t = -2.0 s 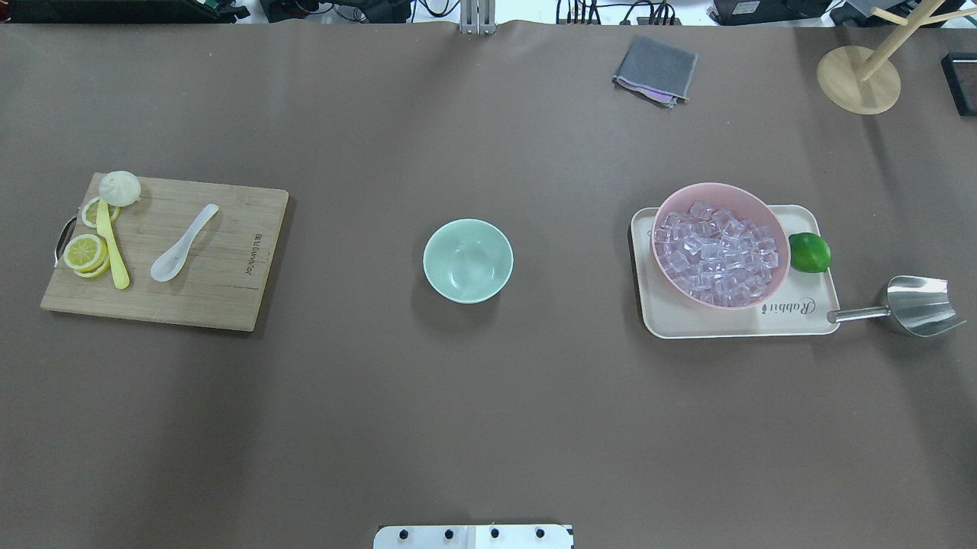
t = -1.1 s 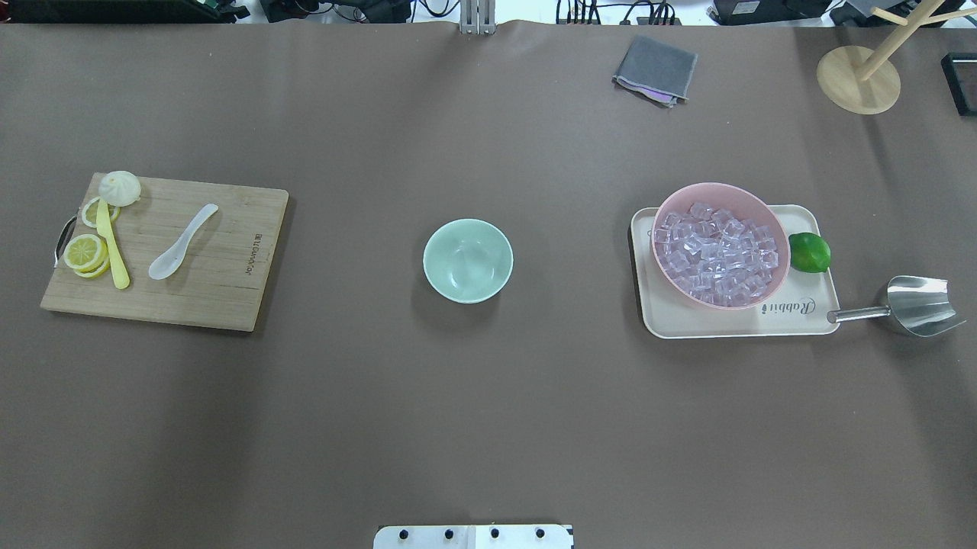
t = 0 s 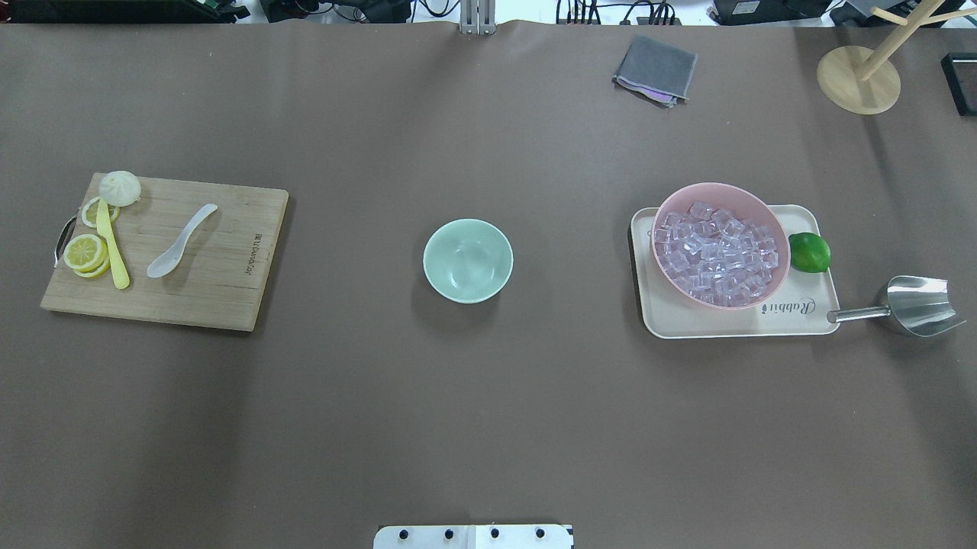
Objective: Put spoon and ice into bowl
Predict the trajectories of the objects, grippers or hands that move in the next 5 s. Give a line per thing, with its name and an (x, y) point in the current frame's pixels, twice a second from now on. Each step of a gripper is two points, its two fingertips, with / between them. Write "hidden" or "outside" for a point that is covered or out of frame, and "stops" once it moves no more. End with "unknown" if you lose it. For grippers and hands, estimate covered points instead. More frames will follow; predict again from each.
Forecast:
clear ice cube: (711, 250) (711, 250) (711, 250) (711, 250) (711, 250) (711, 250) (711, 250) (711, 250) (711, 250) (702, 242) (659, 226)
robot's left gripper: outside outside outside outside outside outside outside outside outside outside outside/(51, 170)
robot's right gripper: outside outside (886, 204)/(939, 202) (728, 217)/(780, 216) (689, 235)/(732, 228) (695, 239)/(736, 230) (696, 243)/(732, 235) (699, 247)/(725, 241) (703, 250)/(719, 246) (695, 242)/(710, 239) (649, 222)/(665, 220)

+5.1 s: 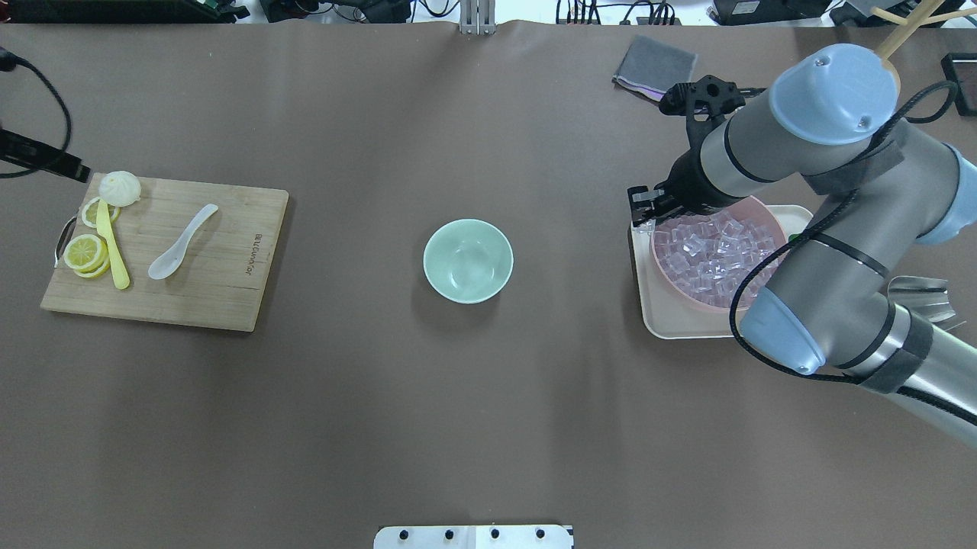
white ceramic spoon: (183, 244) (183, 244) (183, 244) (183, 244) (199, 241) (224, 237) (250, 233) (296, 233) (364, 238) (432, 242) (475, 246)
clear ice cube: (647, 223) (570, 232) (520, 241) (506, 246) (497, 254) (492, 263) (487, 272) (480, 276) (472, 277) (464, 277) (459, 278)
robot's left gripper: (30, 158)/(86, 175) (132, 189)/(177, 208) (163, 207)/(198, 223) (181, 223)/(207, 236) (191, 228)/(203, 235) (200, 226)/(207, 230) (233, 214)/(240, 218) (323, 215)/(331, 217) (412, 229)/(421, 230) (457, 234)/(470, 234) (433, 219)/(485, 221)
robot's right gripper: (635, 220)/(652, 218) (559, 226)/(576, 226) (514, 234)/(532, 235) (504, 240)/(521, 240) (492, 245)/(508, 246) (483, 240)/(500, 241) (468, 231)/(485, 233) (476, 232)/(532, 236) (595, 219)/(652, 219) (685, 222)/(741, 220) (715, 212)/(772, 209)

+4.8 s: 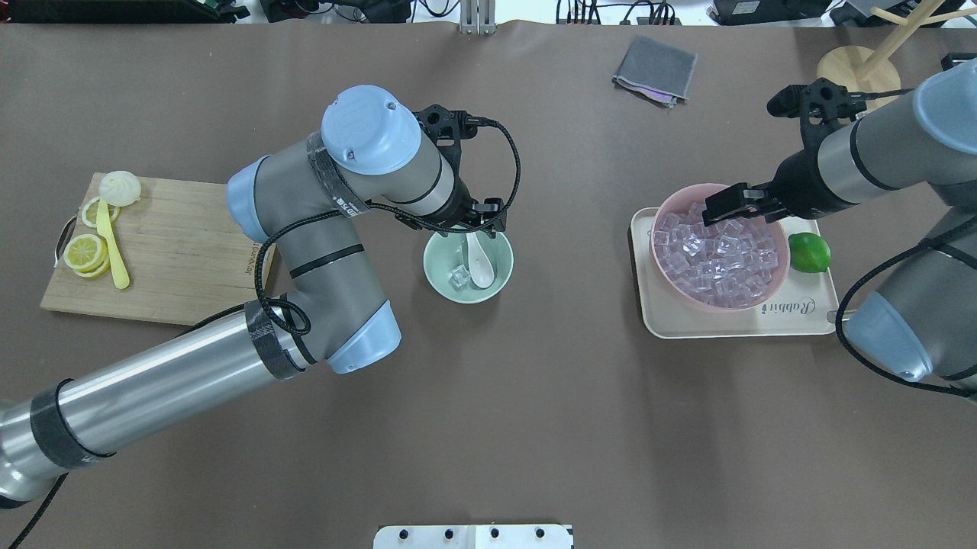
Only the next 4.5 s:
robot's left gripper: (449, 228)/(488, 229) (361, 191)/(416, 197) (168, 156)/(226, 178) outside outside outside outside outside stops
robot's right gripper: (705, 219)/(762, 215) (735, 205)/(792, 201) (840, 187)/(895, 176) (956, 185)/outside outside outside stops

